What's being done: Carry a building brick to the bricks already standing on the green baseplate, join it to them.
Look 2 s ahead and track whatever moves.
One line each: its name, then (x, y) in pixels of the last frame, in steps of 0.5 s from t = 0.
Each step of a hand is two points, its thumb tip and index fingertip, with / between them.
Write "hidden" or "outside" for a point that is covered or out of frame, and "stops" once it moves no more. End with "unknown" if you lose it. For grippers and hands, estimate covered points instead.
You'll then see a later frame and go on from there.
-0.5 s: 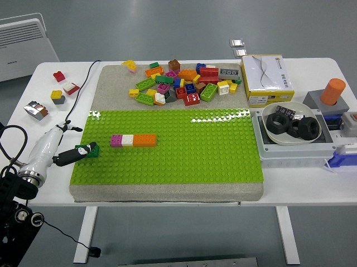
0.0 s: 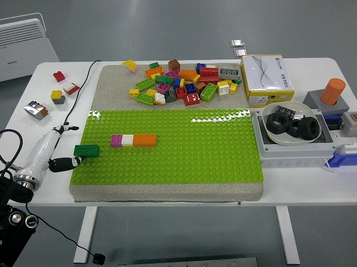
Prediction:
white and black robot hand: (84, 157)/(79, 129) (83, 151)/(81, 136) (82, 148)/(82, 137) (79, 149)/(80, 133) (76, 148)/(77, 133)

